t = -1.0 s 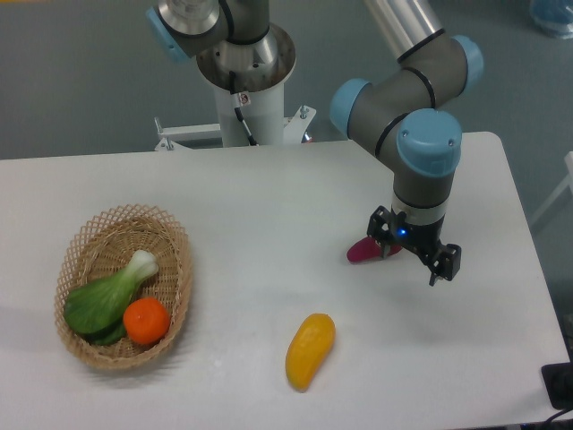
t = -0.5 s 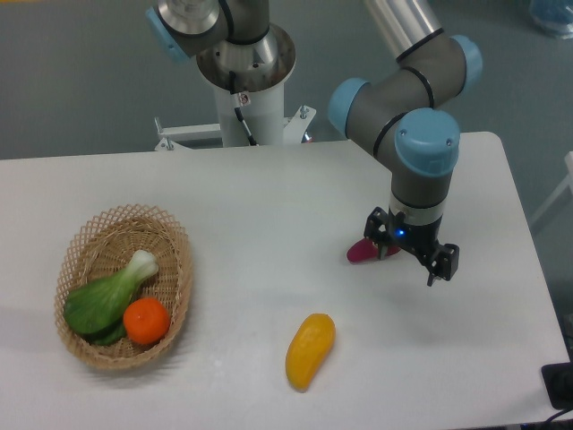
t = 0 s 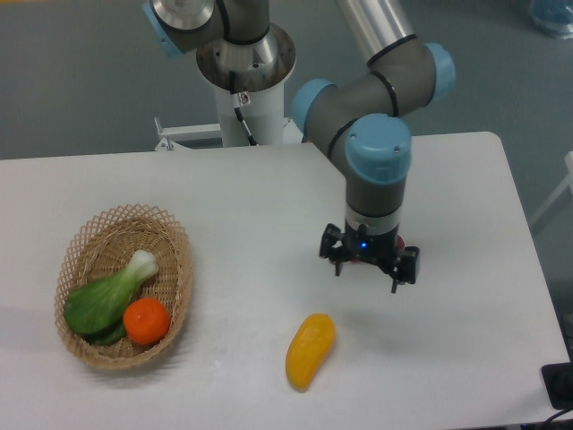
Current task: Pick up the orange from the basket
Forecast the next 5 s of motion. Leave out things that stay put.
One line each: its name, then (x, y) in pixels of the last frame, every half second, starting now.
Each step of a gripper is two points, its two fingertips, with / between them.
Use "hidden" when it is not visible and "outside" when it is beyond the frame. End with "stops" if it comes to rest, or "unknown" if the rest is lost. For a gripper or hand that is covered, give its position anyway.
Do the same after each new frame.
orange: (146, 321) (146, 321) (146, 321) (146, 321) (146, 321) (146, 321) (146, 321) (146, 321) (146, 321) (158, 320) (194, 317)
gripper: (389, 287)/(338, 272) (312, 299)/(257, 299) (225, 304)/(169, 308) (178, 308)/(124, 313) (163, 309)/(109, 315) (158, 313)/(105, 321) (165, 309)/(114, 319) (168, 310)/(118, 322) (165, 315)/(129, 323) (160, 312)/(125, 320) (193, 309)/(157, 318)

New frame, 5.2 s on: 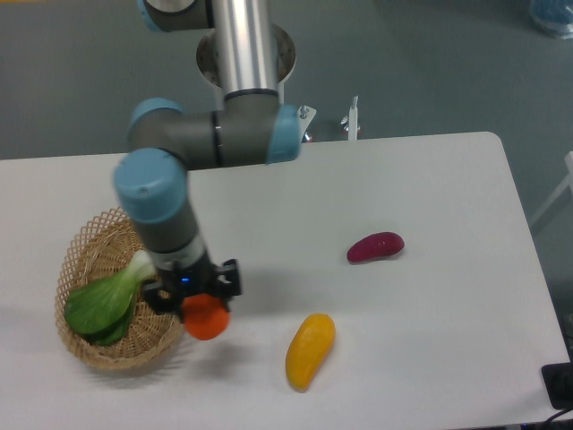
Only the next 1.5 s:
orange: (206, 316) (311, 307) (373, 293) (391, 287)
gripper: (220, 308)/(184, 316) (324, 302)/(289, 309) (398, 291)/(361, 287) (415, 288)/(380, 278)

